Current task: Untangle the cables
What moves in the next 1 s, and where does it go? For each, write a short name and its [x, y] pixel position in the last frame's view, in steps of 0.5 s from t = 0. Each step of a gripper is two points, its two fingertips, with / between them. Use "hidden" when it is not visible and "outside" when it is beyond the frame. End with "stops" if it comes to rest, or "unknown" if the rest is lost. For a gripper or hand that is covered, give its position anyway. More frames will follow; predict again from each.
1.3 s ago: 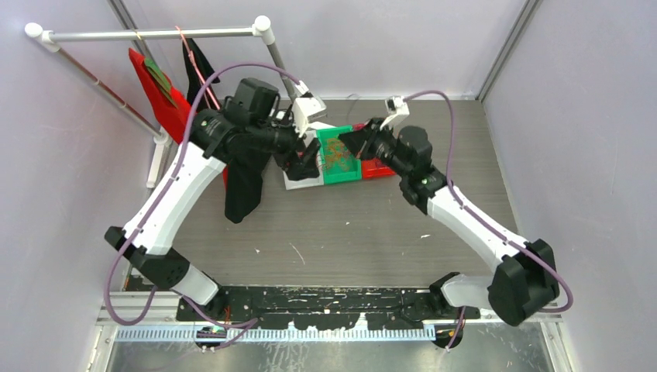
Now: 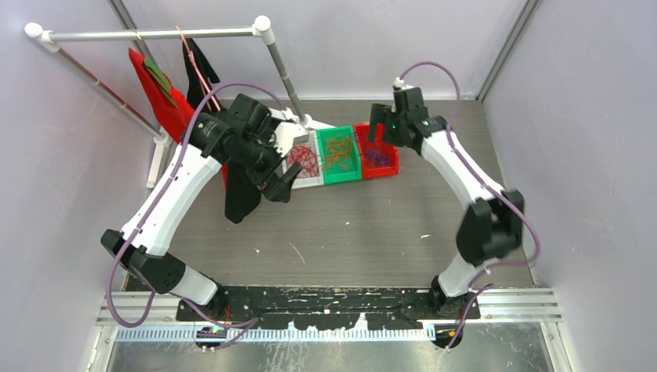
black shirt: [232, 144] [223, 129] [216, 119]
red shirt: [174, 108] [172, 99] [177, 95]
robot's left gripper: [271, 174]/[289, 198] [233, 177]/[259, 189] [221, 188]/[246, 190]
robot's right gripper: [369, 138]/[397, 141] [424, 165]/[453, 178] [440, 176]/[467, 191]

